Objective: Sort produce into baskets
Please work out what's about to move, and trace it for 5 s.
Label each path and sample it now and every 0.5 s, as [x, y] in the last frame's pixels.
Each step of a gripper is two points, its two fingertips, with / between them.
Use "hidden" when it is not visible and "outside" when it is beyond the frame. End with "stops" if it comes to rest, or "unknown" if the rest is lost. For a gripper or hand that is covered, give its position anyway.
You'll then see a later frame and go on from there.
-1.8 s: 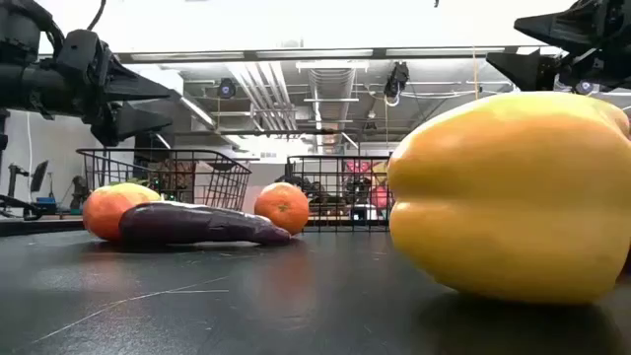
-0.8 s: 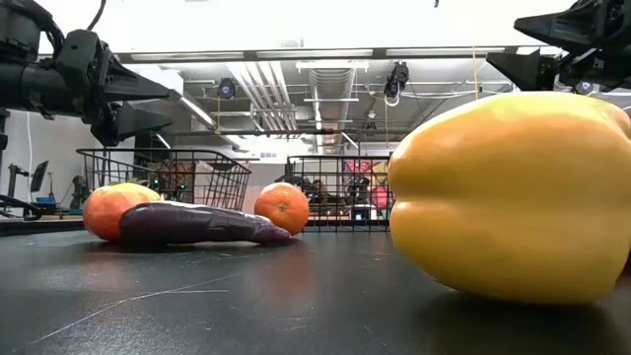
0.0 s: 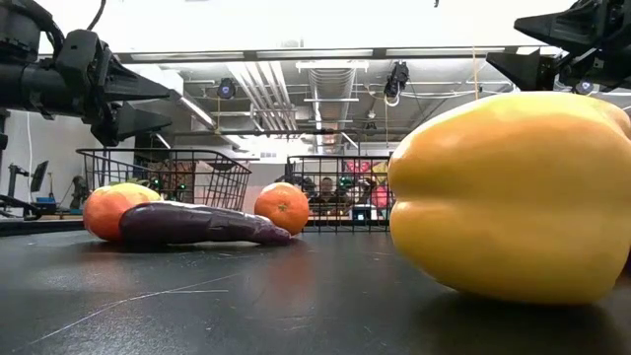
left gripper: [172, 94]/[174, 121] [172, 94]/[174, 121] [172, 94]/[174, 121] [170, 73]/[174, 112] [169, 53]/[174, 103] [169, 18]/[179, 69] [170, 0]/[183, 45] [145, 66]/[158, 76] [119, 135]/[127, 124] [109, 148]/[114, 144] [105, 148]/[109, 145]
right gripper: [514, 25]/[486, 57] [514, 25]/[486, 57] [514, 25]/[486, 57] [512, 22]/[485, 62] [510, 20]/[483, 66] [509, 20]/[483, 68] [510, 19]/[483, 69] [507, 29]/[482, 79] [504, 39]/[481, 89] stops

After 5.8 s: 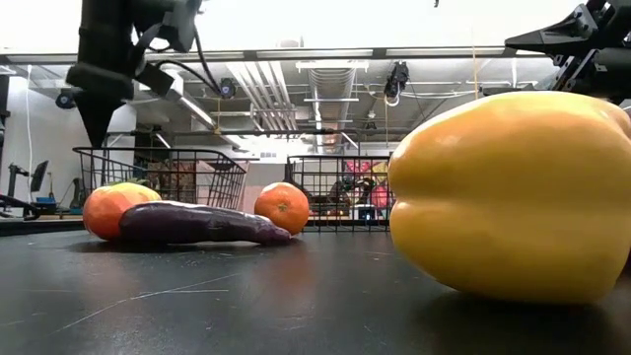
purple eggplant: [200, 224] [200, 224] [200, 224] [200, 224] [200, 224] [201, 223] [204, 126] [187, 64] [175, 88] [173, 132] [173, 164]
left gripper: [97, 149]/[100, 146] [133, 164]/[136, 160] [170, 178]/[173, 174] [206, 193]/[210, 187] [205, 233]/[208, 224] [206, 242]/[207, 232] [206, 138]/[208, 132] [184, 64]/[200, 65] [168, 86]/[193, 90] [165, 134]/[192, 137] [165, 167]/[191, 172]
right gripper: [504, 42]/[481, 91] [507, 40]/[482, 90] [510, 38]/[484, 89] [513, 35]/[485, 89] [512, 40]/[485, 92] [512, 40]/[485, 93] [512, 40]/[485, 93] [512, 40]/[485, 93] [510, 43]/[486, 95] [506, 48]/[487, 100] [504, 51]/[488, 103]

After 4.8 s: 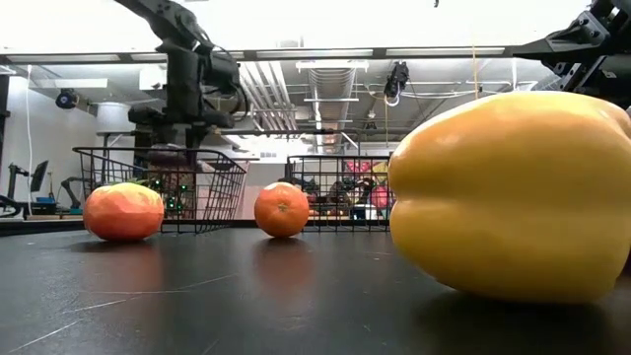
purple eggplant: [173, 159] [173, 172] [171, 183] [169, 188] [168, 191] [168, 198] [168, 207] [168, 216] stops
left gripper: [164, 163]/[191, 166] [169, 175]/[189, 182] [171, 185]/[188, 194] [170, 190]/[188, 199] [168, 193]/[187, 202] [179, 169]/[190, 175] [194, 139]/[195, 141] [209, 109]/[199, 106] [197, 69]/[195, 64] [186, 29]/[191, 21] [187, 21]/[191, 15]
right gripper: [504, 51]/[488, 103] [504, 51]/[488, 103] [504, 51]/[488, 103] [506, 53]/[489, 104] [509, 56]/[491, 106] [508, 55]/[490, 106] [506, 53]/[489, 105] [504, 51]/[488, 104] [481, 67]/[481, 104] [459, 83]/[475, 104] [490, 124]/[498, 130]

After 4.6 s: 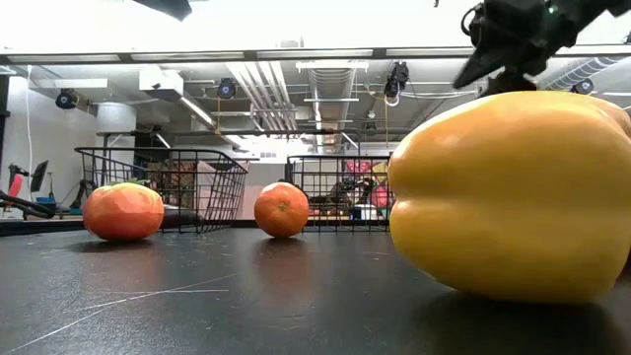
dark green avocado: hidden hidden hidden hidden hidden hidden hidden [385, 106] [366, 132] [378, 165] [380, 182]
right gripper: [455, 86]/[473, 104] [499, 133]/[505, 136] [491, 175]/[496, 170] [481, 201]/[487, 194] [474, 224]/[480, 217] [471, 232]/[477, 226] [469, 226]/[475, 220] [380, 108]/[391, 106] [359, 133]/[374, 131] [371, 170]/[384, 166] [374, 186]/[386, 183]

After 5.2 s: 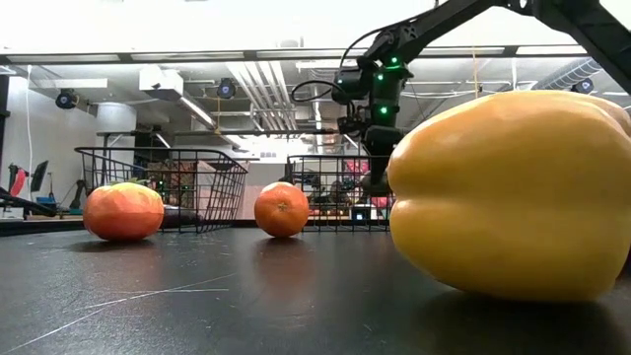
dark green avocado: [379, 184] [375, 184] [373, 185] [377, 190] [375, 199] [373, 201] [368, 203] [365, 210] [369, 215] stops
left gripper: outside outside outside outside outside outside outside outside outside [170, 6]/[175, 1] [167, 23]/[172, 18]
right gripper: [374, 187]/[385, 184] [370, 187]/[383, 184] [362, 186]/[383, 184] [365, 191]/[385, 188] [361, 198]/[384, 195] [357, 199]/[383, 195] [352, 200]/[380, 195] [350, 208]/[378, 201] [348, 207]/[378, 204] [348, 151]/[375, 157] [359, 93]/[379, 108]

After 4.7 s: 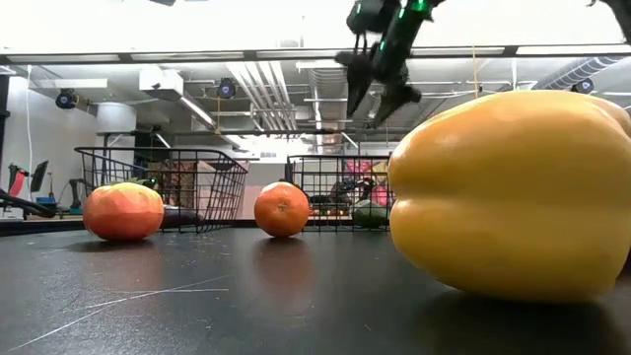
red-yellow apple with leaf: [123, 212] [123, 212] [123, 212] [123, 212] [123, 212] [123, 212] [125, 213] [127, 213] [129, 213] [140, 206] [154, 210]
left gripper: [170, 6]/[175, 1] [165, 35]/[170, 29] [160, 65]/[165, 59] [141, 117]/[152, 106] [127, 170]/[136, 154] [126, 194]/[130, 175] [129, 198]/[130, 183] [130, 193]/[133, 182] [131, 189]/[136, 180] [138, 168]/[144, 162] [142, 171]/[150, 161]
right gripper: [349, 116]/[375, 126] [365, 77]/[381, 95] [372, 57]/[381, 83] [368, 73]/[379, 101] stops

